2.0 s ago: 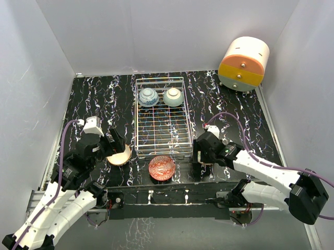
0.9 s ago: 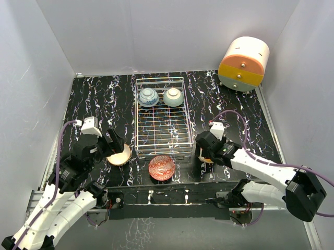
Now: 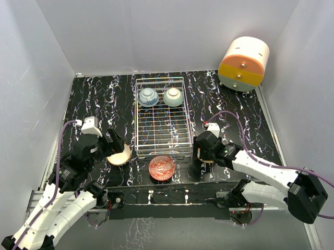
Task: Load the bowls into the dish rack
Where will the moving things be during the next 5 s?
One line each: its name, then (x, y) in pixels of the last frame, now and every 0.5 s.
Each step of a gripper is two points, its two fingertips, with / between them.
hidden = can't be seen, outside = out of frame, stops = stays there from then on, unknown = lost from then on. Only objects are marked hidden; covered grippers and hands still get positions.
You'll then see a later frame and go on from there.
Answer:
orange floral bowl: (208, 154) (208, 153) (213, 153) (217, 153) (222, 151) (220, 148) (207, 125) (176, 110) (151, 111) (145, 117) (147, 118)
robot's left gripper: (106, 143)/(124, 139) (106, 143)/(124, 140) (105, 143)/(123, 139) (105, 143)/(123, 139) (105, 143)/(123, 139) (105, 143)/(123, 139) (105, 143)/(122, 139) (102, 142)/(120, 138) (97, 139)/(116, 135) (94, 140)/(112, 135) (92, 141)/(110, 136)
robot's right gripper: (194, 153)/(209, 153) (197, 154)/(208, 155) (201, 148)/(211, 150) (206, 148)/(213, 149) (209, 146)/(213, 147) (210, 141)/(212, 141) (207, 126)/(208, 127) (170, 104)/(171, 104) (148, 106)/(148, 106) (142, 111)/(142, 112) (145, 111)/(146, 112)

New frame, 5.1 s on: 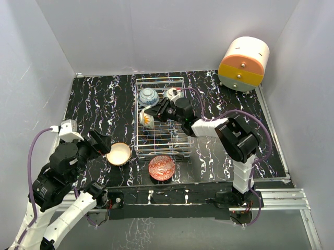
orange floral bowl: (147, 118) (151, 117) (148, 118) (146, 119) (148, 120) (149, 123) (150, 125) (150, 125) (149, 125) (150, 120) (148, 114)
robot's right gripper: (146, 111)/(147, 112) (152, 110)/(153, 111) (147, 110)/(147, 111) (149, 111)/(150, 114) (153, 111)/(155, 114) (155, 115)/(161, 120) (155, 114)/(168, 120) (139, 121)/(157, 117) (147, 131)/(163, 125) (147, 124)/(163, 120) (144, 118)/(160, 114)

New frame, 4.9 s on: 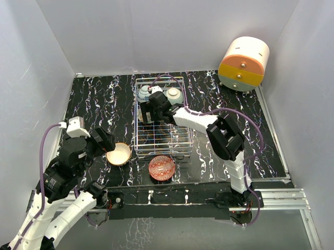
robot's left gripper: (95, 140)/(114, 135) (95, 140)/(114, 135) (98, 140)/(117, 135) (117, 132)/(134, 134) (130, 125)/(145, 128) (141, 126)/(159, 129) (110, 141)/(126, 134) (111, 152)/(124, 145) (102, 126)/(118, 119) (54, 106)/(71, 98) (50, 109)/(67, 103)
robot's right gripper: (144, 118)/(160, 114) (144, 120)/(160, 116) (143, 114)/(160, 110) (186, 95)/(205, 96) (202, 108)/(219, 111) (202, 109)/(219, 111) (200, 116)/(217, 118) (198, 116)/(215, 117) (172, 125)/(188, 119) (124, 160)/(137, 144) (108, 169)/(118, 152)

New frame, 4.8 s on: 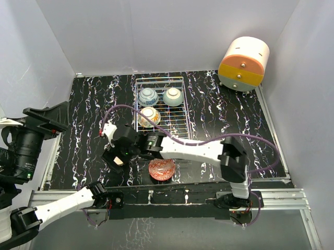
cream bowl with dark stripes: (118, 154) hidden hidden (120, 153) hidden hidden (137, 122) (147, 127) (151, 132) (149, 136) (149, 137)
robot's left gripper: (52, 107)/(68, 101) (53, 111)/(69, 107) (51, 115)/(67, 110) (53, 115)/(69, 111) (55, 116)/(71, 111) (54, 116)/(70, 111) (55, 116)/(71, 111) (58, 114)/(74, 110) stops
robot's right gripper: (109, 168)/(120, 150) (108, 172)/(117, 155) (112, 172)/(120, 156) (115, 169)/(120, 159) (115, 162)/(116, 161) (106, 163)/(107, 162) (132, 122)/(133, 122) (145, 126)/(145, 126) (147, 131)/(147, 131) (142, 135)/(143, 136) (143, 133)/(144, 134)

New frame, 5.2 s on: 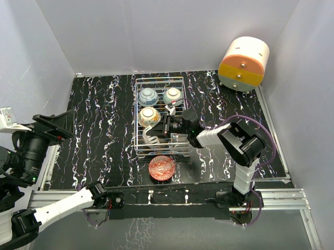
robot's left gripper: (57, 115)/(74, 110) (59, 113)/(77, 109) (59, 112)/(77, 107) (59, 112)/(77, 107) (61, 112)/(78, 107) (63, 113)/(80, 108) (64, 113)/(81, 108) (65, 114)/(83, 109) (69, 115)/(88, 110) (69, 117)/(87, 112) (69, 118)/(87, 113)
robot's right gripper: (147, 133)/(147, 134) (149, 131)/(149, 132) (146, 131)/(147, 132) (152, 130)/(152, 132) (156, 129)/(158, 131) (160, 133)/(164, 135) (162, 135)/(167, 136) (145, 123)/(154, 118) (141, 185)/(154, 169) (148, 178)/(160, 164) (150, 180)/(159, 170)

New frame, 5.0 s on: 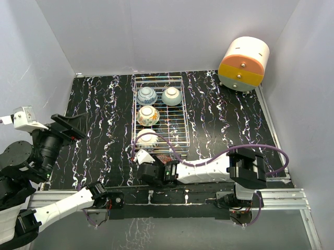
blue zigzag bowl with red interior: (162, 167) hidden (154, 156) (162, 121) (162, 123) (164, 130) (166, 129) (171, 128) (172, 129) (173, 131) (173, 131)
robot's right gripper: (151, 179)/(158, 170) (153, 175)/(154, 174) (144, 166)/(145, 165) (160, 120)/(161, 119) (162, 118)/(162, 119) (163, 125)/(163, 125) (167, 122)/(168, 124) (173, 119)/(174, 121) (175, 116)/(177, 118) (177, 112)/(182, 114) (165, 107)/(179, 108)

